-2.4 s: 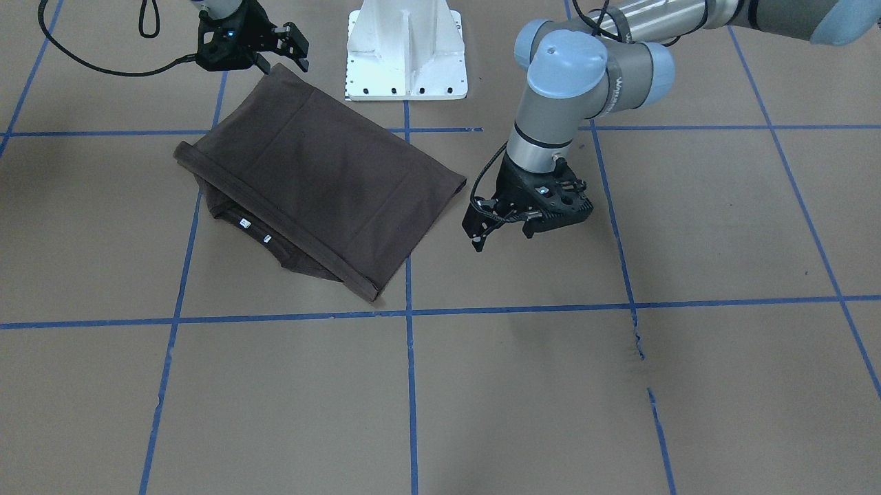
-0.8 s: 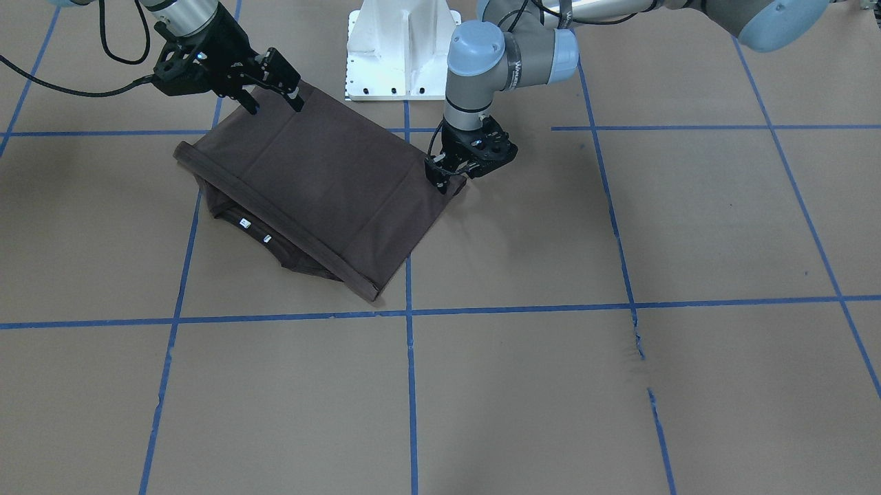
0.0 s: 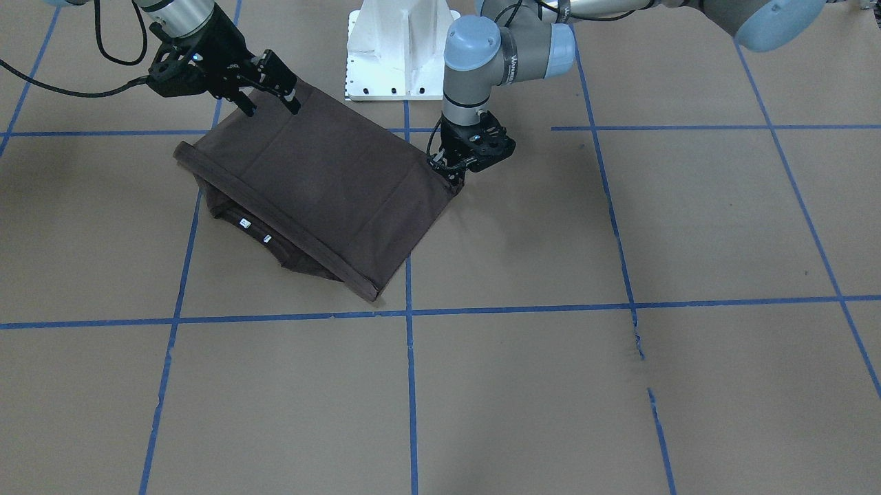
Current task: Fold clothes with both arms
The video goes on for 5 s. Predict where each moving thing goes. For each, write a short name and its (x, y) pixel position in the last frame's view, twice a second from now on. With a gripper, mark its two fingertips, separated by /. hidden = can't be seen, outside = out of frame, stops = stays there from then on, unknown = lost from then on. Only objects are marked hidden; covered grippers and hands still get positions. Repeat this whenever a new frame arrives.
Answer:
dark brown T-shirt: (319, 184) (339, 197) (359, 210) (375, 239) (392, 268) (396, 275) stops
robot's left gripper: (459, 181)/(452, 184) (460, 189)/(459, 189) (497, 235)/(496, 235) (525, 306)/(524, 307) (490, 373)/(489, 373) (501, 392)/(491, 394) (556, 359)/(508, 369) (567, 294)/(513, 301) (557, 269)/(503, 274) stops
robot's right gripper: (297, 112)/(256, 114) (294, 116)/(253, 118) (293, 118)/(252, 119) (289, 128)/(248, 128) (290, 132)/(250, 132) (292, 143)/(251, 142) (308, 169)/(262, 165) (342, 188)/(294, 185) (355, 168)/(309, 164) (353, 165)/(309, 161) (348, 163)/(304, 160)

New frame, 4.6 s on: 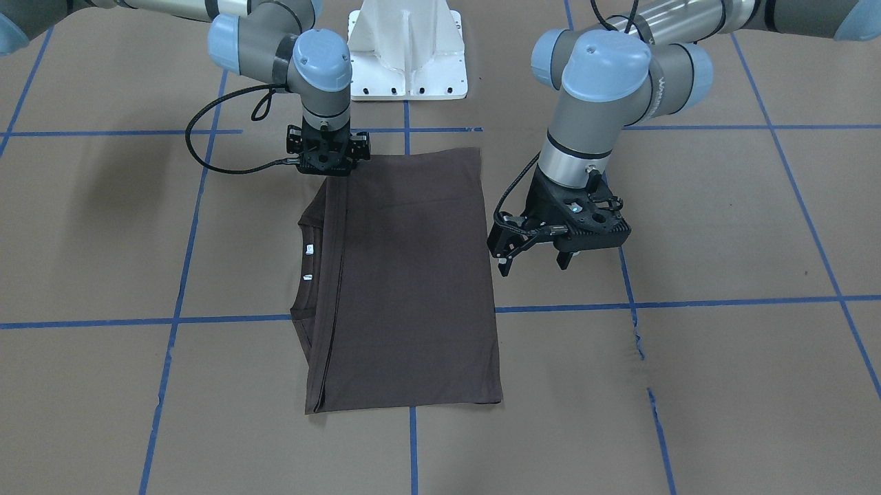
robot's left gripper: (559, 268)/(505, 273) (557, 265)/(504, 271) (561, 252)/(507, 256) (558, 246)/(504, 248) (555, 242)/(501, 243) (523, 207)/(476, 212) (479, 151)/(441, 162) (481, 142)/(445, 156) (482, 147)/(448, 160) (483, 151)/(452, 164) (488, 153)/(457, 165)
robot's right gripper: (352, 165)/(308, 162) (347, 163)/(303, 160) (340, 164)/(295, 160) (311, 168)/(266, 163) (292, 166)/(244, 162) (320, 162)/(269, 163) (332, 151)/(281, 156) stops

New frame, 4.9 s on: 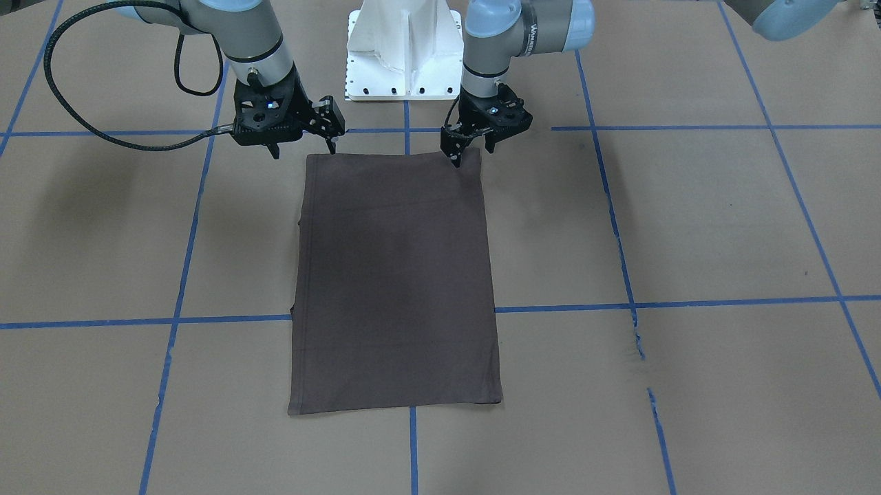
robot's left gripper: (488, 153)/(457, 165) (484, 154)/(459, 165) (484, 153)/(459, 163) (482, 152)/(457, 162) (473, 155)/(463, 159) (466, 153)/(464, 154) stops
robot's right gripper: (331, 151)/(280, 156) (331, 151)/(280, 156) (331, 151)/(279, 155) (330, 151)/(278, 156) (329, 151)/(277, 156) (328, 152)/(277, 155) (335, 148)/(287, 142) (347, 144)/(305, 131) (362, 158)/(323, 145) (356, 169)/(318, 154) (347, 173)/(309, 158)

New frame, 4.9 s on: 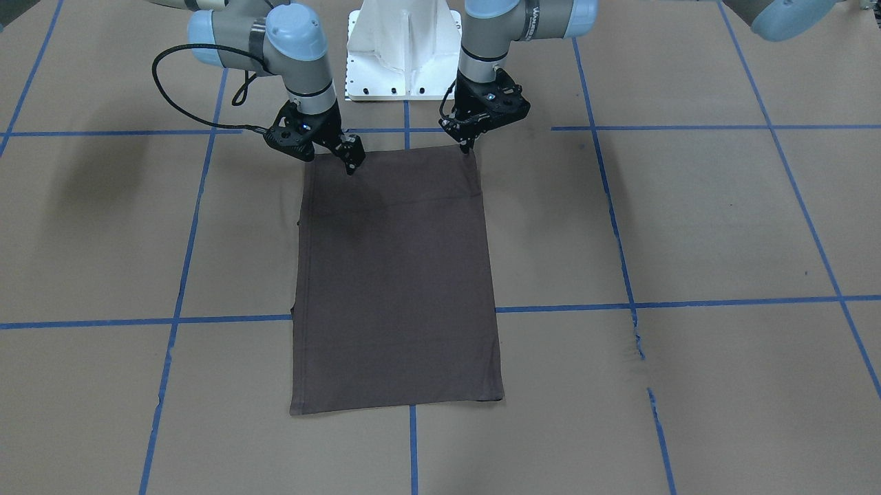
dark brown T-shirt: (395, 281) (395, 281) (395, 281) (395, 281) (396, 278) (397, 274) (399, 270) (416, 219) (423, 211) (425, 221) (427, 236)
robot's left gripper: (466, 151)/(465, 152) (466, 151)/(465, 152) (467, 152)/(465, 152) (468, 152)/(467, 153) (468, 152)/(467, 153) (469, 152)/(467, 153) (469, 138)/(468, 139) (460, 80)/(459, 80) (460, 64)/(458, 65) (482, 142)/(481, 143) (499, 198)/(497, 199)
robot's right gripper: (349, 172)/(312, 157) (342, 174)/(305, 158) (339, 173)/(308, 160) (338, 173)/(311, 161) (336, 172)/(322, 166) (336, 171)/(335, 171) (340, 160)/(338, 159) (339, 125)/(337, 125) (342, 135)/(340, 135) (350, 194)/(349, 193) (353, 263)/(351, 263)

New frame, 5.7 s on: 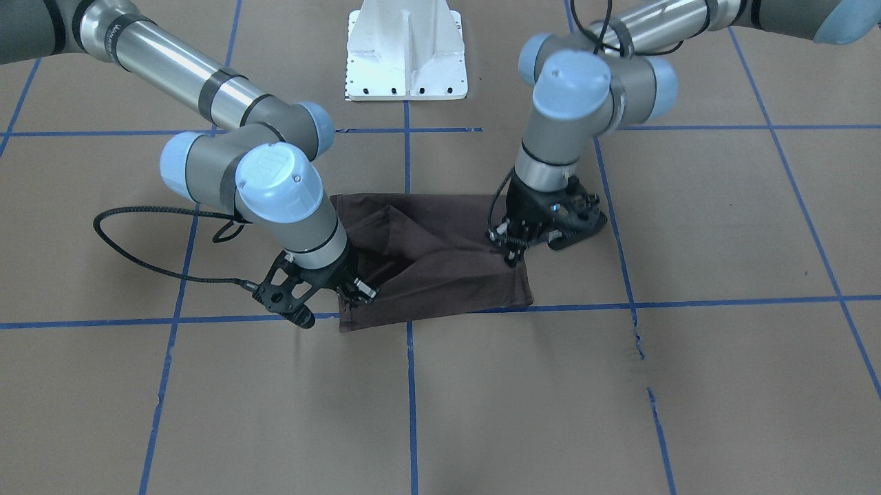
dark brown T-shirt: (429, 258) (429, 271) (428, 284) (428, 290) (428, 290) (428, 290) (428, 290) (427, 291) (424, 293) stops
robot's left gripper: (522, 296)/(520, 297) (605, 368)/(573, 383) (606, 345)/(559, 362) (609, 315)/(561, 330) (612, 313)/(564, 328) (615, 312)/(567, 328) (616, 312)/(568, 328) (614, 311)/(566, 326) (612, 309)/(564, 324) (611, 308)/(563, 323) (628, 292)/(575, 299)
robot's right gripper: (355, 320)/(351, 318) (334, 381)/(302, 364) (361, 345)/(312, 329) (419, 253)/(371, 245) (420, 233)/(381, 233) (407, 237)/(386, 239) (394, 240)/(393, 240) (382, 257)/(382, 257) (343, 315)/(343, 315) (337, 353)/(312, 355) (308, 363)/(248, 370)

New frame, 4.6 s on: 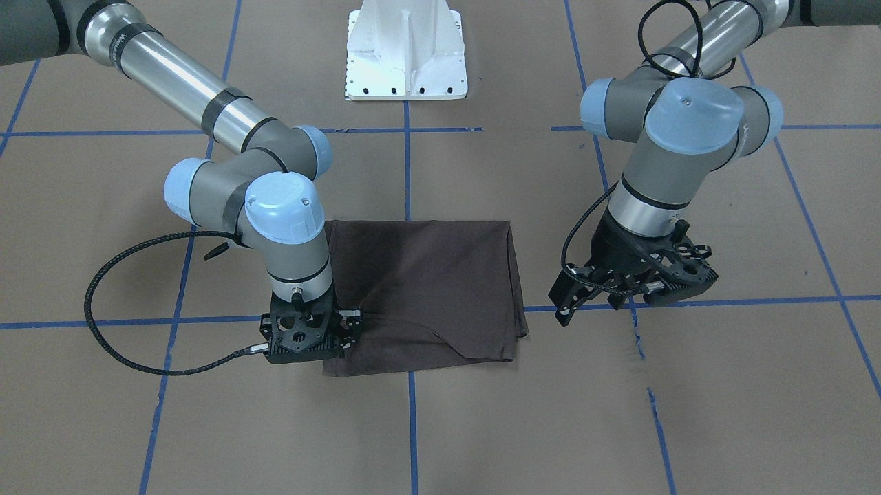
robot's left gripper: (611, 307)/(562, 321) (637, 287)/(583, 291) (751, 288)/(688, 280) outside outside outside outside outside outside stops
robot's right gripper: (337, 355)/(304, 358) (281, 360)/(218, 367) (78, 275)/outside outside outside outside outside outside outside outside outside

